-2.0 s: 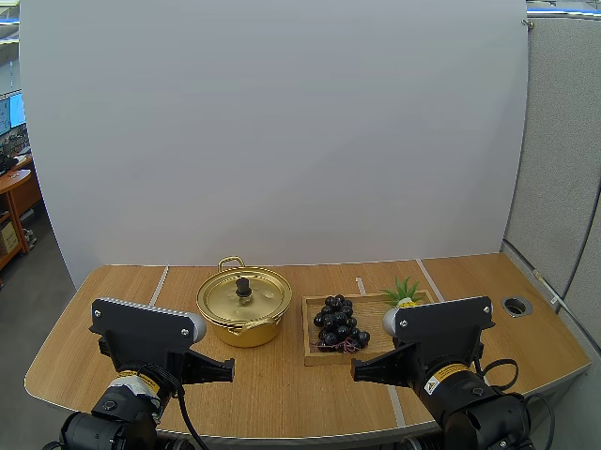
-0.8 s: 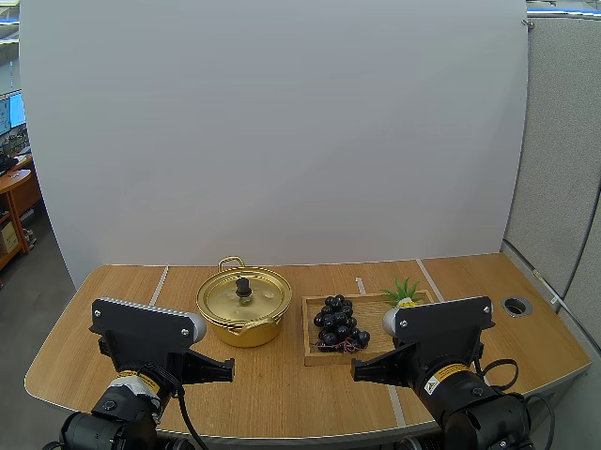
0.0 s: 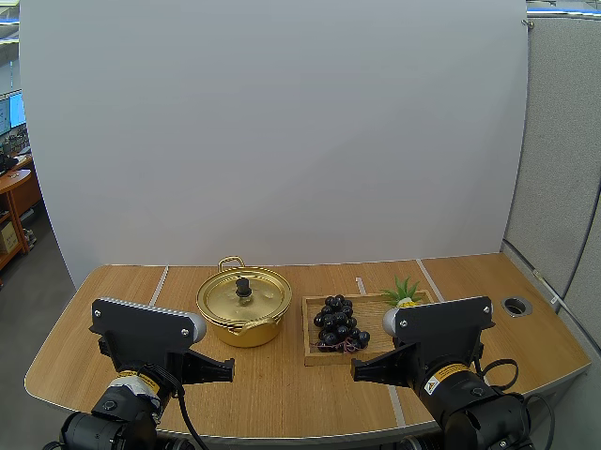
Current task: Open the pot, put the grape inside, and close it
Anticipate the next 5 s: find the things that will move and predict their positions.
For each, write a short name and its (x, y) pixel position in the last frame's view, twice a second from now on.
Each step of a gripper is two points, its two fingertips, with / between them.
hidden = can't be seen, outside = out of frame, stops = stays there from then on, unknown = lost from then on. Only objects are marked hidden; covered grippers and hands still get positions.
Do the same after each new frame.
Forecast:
left gripper: (166, 328)/(172, 329) (166, 328)/(172, 329) (163, 320)/(169, 321) (143, 259)/(149, 260) (115, 151)/(123, 152) (121, 150)/(129, 151) (151, 172)/(158, 173) (181, 193)/(187, 194) (188, 244)/(195, 245) (204, 274)/(225, 273) (221, 270)/(245, 273)
right gripper: (409, 331)/(415, 330) (409, 331)/(415, 330) (411, 323)/(417, 322) (423, 271)/(429, 269) (439, 184)/(446, 182) (434, 179)/(442, 178) (409, 210)/(416, 209) (384, 240)/(391, 239) (379, 246)/(386, 246) stops

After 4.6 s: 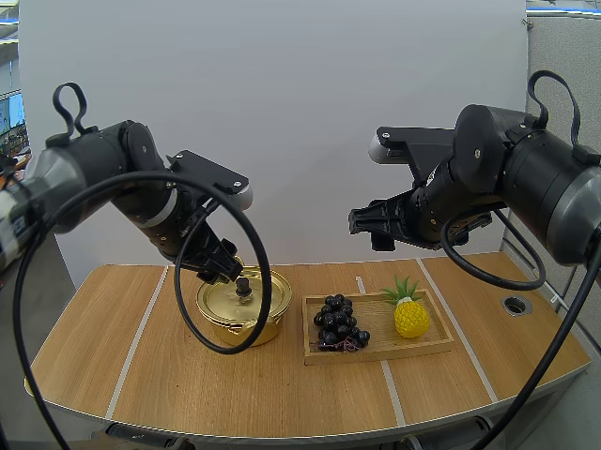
gold pot lid with black knob: (244, 295) (244, 295) (244, 295) (244, 295) (244, 295) (242, 263) (240, 223) (224, 108) hidden hidden hidden
left gripper: (208, 278)/(232, 278) (225, 267)/(248, 272) (235, 267)/(258, 275) (235, 282)/(257, 290) (237, 290)/(258, 298) (237, 257)/(254, 263) (236, 213)/(249, 218) (222, 100)/(234, 103) outside outside outside
right gripper: (379, 247)/(386, 247) (379, 248)/(386, 248) (379, 249)/(386, 249) (379, 249)/(386, 249) (379, 249)/(386, 249) (379, 249)/(386, 249) (379, 249)/(386, 249) (379, 249)/(386, 249) (368, 256)/(401, 254) (346, 273)/(393, 270) (322, 293)/(362, 291)

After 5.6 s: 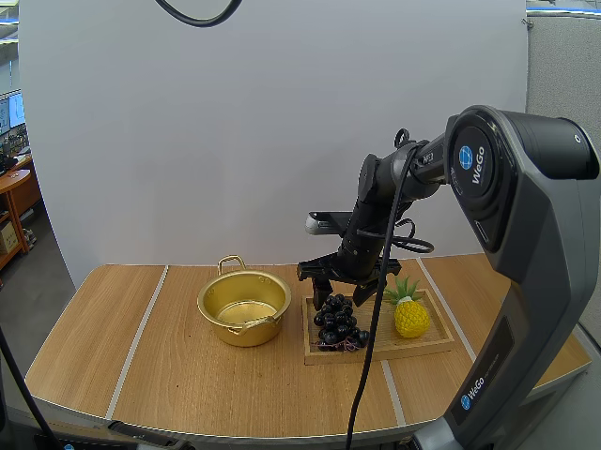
bunch of dark grapes: (339, 325) (340, 325) (340, 325) (332, 311) (311, 279) (289, 246) (251, 263) (245, 292) (245, 303) stops
right gripper: (317, 309)/(358, 306) (320, 318)/(352, 315) (323, 326)/(345, 324) (316, 318)/(333, 316) (295, 284)/(312, 283) (274, 250)/(291, 249) (238, 266)/(254, 263) (233, 297)/(249, 293) (233, 301)/(252, 296) (228, 279)/(255, 270) (222, 257)/(258, 245)

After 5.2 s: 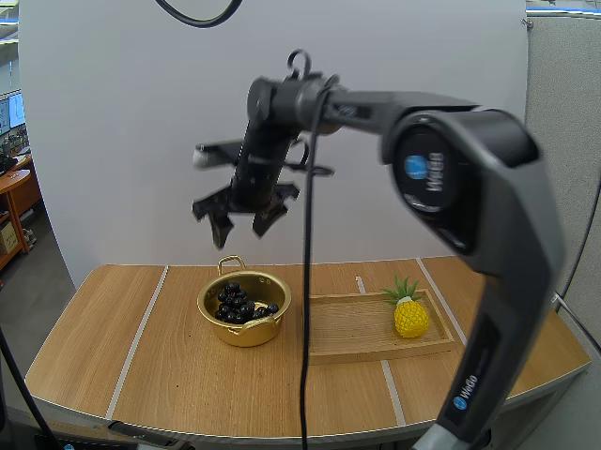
gold pot lid with black knob: hidden hidden hidden hidden hidden hidden hidden (203, 46) (220, 120) (239, 223) (244, 275)
left gripper: outside outside outside outside outside outside outside (196, 40)/(209, 42) (214, 113)/(227, 115) (235, 214)/(246, 216) (241, 266)/(252, 268)
right gripper: (220, 248)/(259, 235) (259, 204)/(311, 191) (306, 224)/(340, 224) (341, 238)/(360, 245) (356, 245)/(367, 247) (363, 262)/(370, 262) (363, 286)/(370, 285) (363, 295)/(370, 294) stops

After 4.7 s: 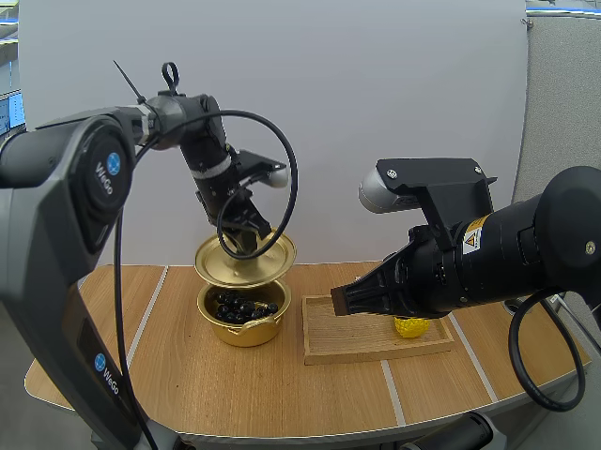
gold pot lid with black knob: (245, 258) (243, 285) (242, 294) stops
left gripper: (240, 248)/(252, 251) (239, 276)/(250, 279) (238, 286)/(249, 289) (237, 282)/(253, 287) (234, 277)/(257, 285) (196, 205)/(228, 191) (151, 117)/(190, 75) (98, 72)/(141, 41) (74, 102)/(104, 107) (104, 196)/(114, 199) (131, 229)/(139, 231)
right gripper: (363, 295)/(370, 294) (363, 295)/(370, 294) (363, 295)/(370, 294) (363, 295)/(370, 294) (363, 295)/(370, 294) (363, 295)/(370, 294) (363, 295)/(370, 294) (365, 295)/(371, 294) (372, 292)/(378, 290) (395, 262)/(402, 260) (431, 202)/(439, 200)

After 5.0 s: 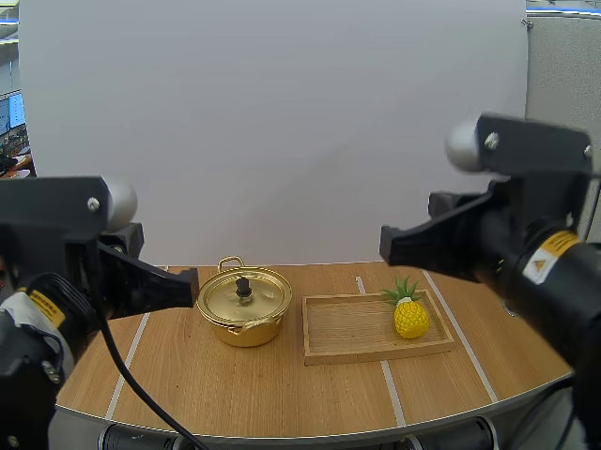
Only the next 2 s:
left gripper: (131, 229)/(139, 231) (125, 246)/(131, 247) (139, 277)/(146, 278) (154, 309)/(160, 310) (162, 328)/(168, 329)
right gripper: (431, 202)/(439, 200) (420, 282)/(425, 281) (416, 301)/(421, 300) (412, 320)/(417, 319) (409, 331)/(415, 330)

